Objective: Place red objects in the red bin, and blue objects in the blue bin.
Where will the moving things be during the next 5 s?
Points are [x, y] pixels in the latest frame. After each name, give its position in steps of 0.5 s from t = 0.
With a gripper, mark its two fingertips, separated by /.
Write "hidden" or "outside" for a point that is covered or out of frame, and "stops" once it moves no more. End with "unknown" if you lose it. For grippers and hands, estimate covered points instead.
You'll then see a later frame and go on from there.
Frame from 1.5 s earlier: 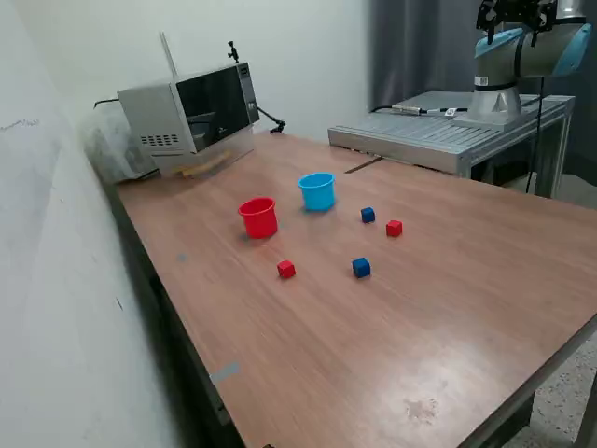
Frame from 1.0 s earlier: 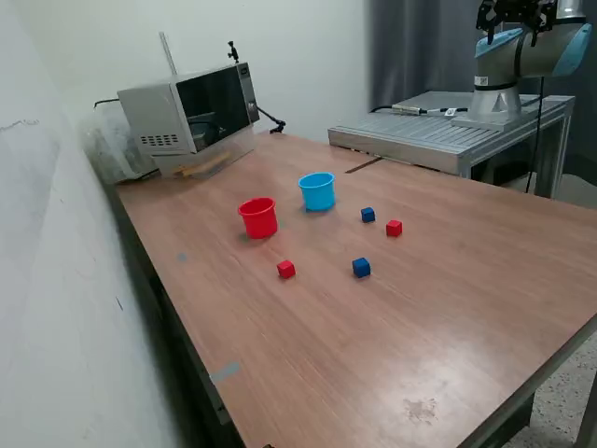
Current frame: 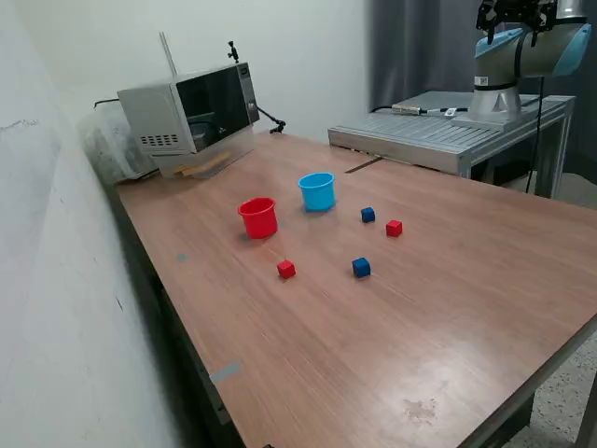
gripper: [493, 41]/[533, 43] [494, 41]/[534, 42] [488, 46]/[529, 47] [472, 44]/[517, 46] [430, 48]/[474, 50] [396, 100]/[436, 106] [376, 157]/[414, 169] [333, 191]/[367, 206] [303, 209]/[330, 226] [287, 215]/[312, 232] [291, 232]/[317, 250]

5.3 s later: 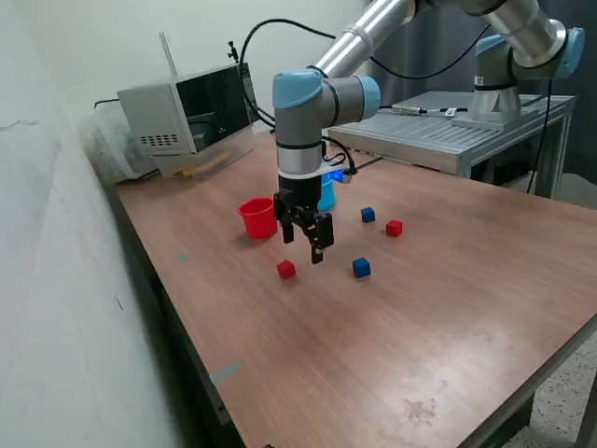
red cube: [286, 270] [286, 270] [286, 270] [286, 270] [286, 270] [286, 270] [288, 271] [288, 272] [277, 241] [265, 202] [260, 176]
gripper: [291, 242]/[317, 260] [287, 249]/[313, 268] [279, 249]/[303, 268] [281, 253]/[305, 272] [282, 255]/[307, 274] [282, 256]/[306, 275] [293, 271]/[293, 271] [292, 271]/[292, 271] [277, 240]/[277, 240] [260, 191]/[260, 191] [263, 177]/[263, 177]

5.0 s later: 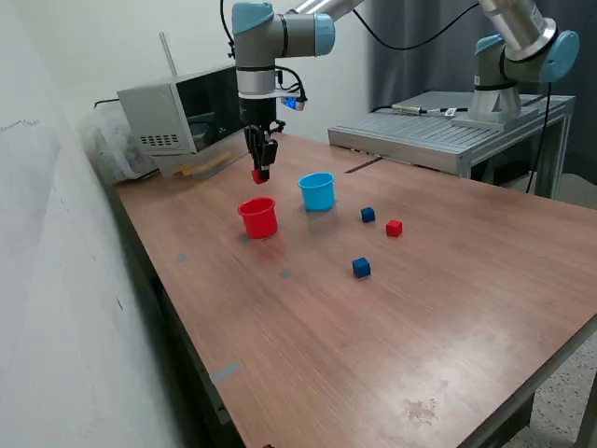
red cube: [260, 176] [265, 175] [261, 174] [259, 182] [259, 190] hidden hidden hidden hidden hidden hidden
gripper: [263, 177]/[263, 177] [268, 176]/[268, 176] [264, 175]/[264, 175] [262, 182]/[262, 182] [262, 192]/[262, 192] [262, 198]/[262, 198] [255, 187]/[266, 202] [262, 169]/[275, 182] [309, 141]/[334, 151] [367, 156]/[402, 166] [392, 203]/[431, 218]

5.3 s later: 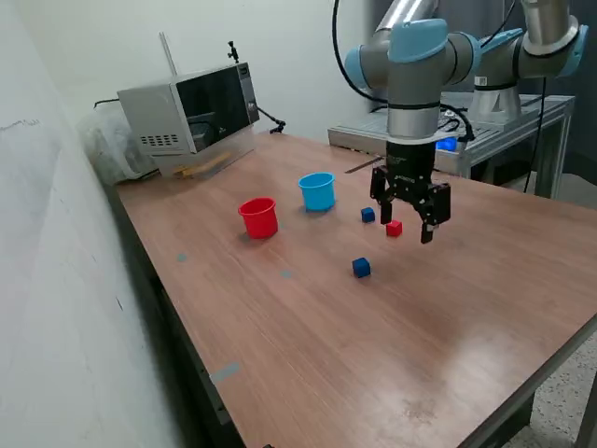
gripper: [388, 224]/[426, 241] [368, 237]/[401, 256] [357, 237]/[384, 257] [368, 238]/[393, 260] [373, 240]/[400, 262] [369, 244]/[395, 267] [358, 247]/[381, 271] [352, 251]/[373, 275] stops

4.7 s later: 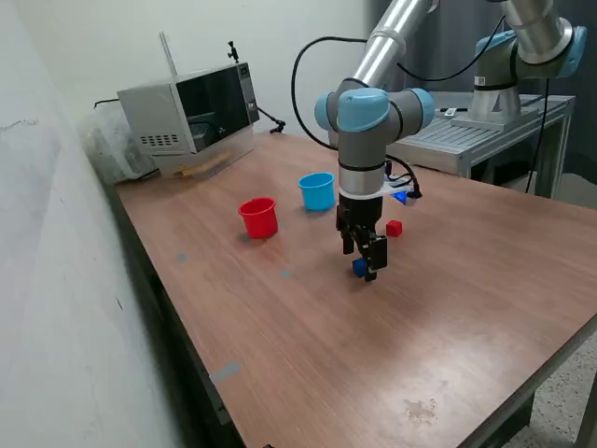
blue cube: [361, 268] [361, 268] [361, 268] [361, 268] [361, 268] [351, 245] [335, 207] [323, 179] [318, 166] [315, 158] hidden
gripper: [350, 253]/[371, 278] [349, 251]/[371, 276] [352, 249]/[374, 273] [356, 250]/[379, 274] [367, 267]/[367, 267] [366, 259]/[366, 259] [350, 211]/[350, 211] [322, 176]/[322, 176] [316, 162]/[316, 162] stops

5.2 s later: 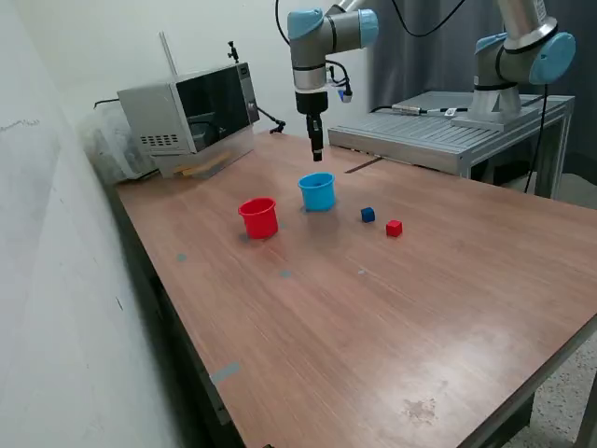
gripper: [317, 158]/[317, 158] [318, 147]/[323, 161] [347, 145]/[360, 159] [385, 147]/[411, 159] [408, 161]/[448, 166] [415, 183]/[458, 185] [410, 197]/[453, 199] [409, 205]/[451, 207] [399, 210]/[440, 212] [393, 213]/[432, 215] [387, 214]/[426, 216]

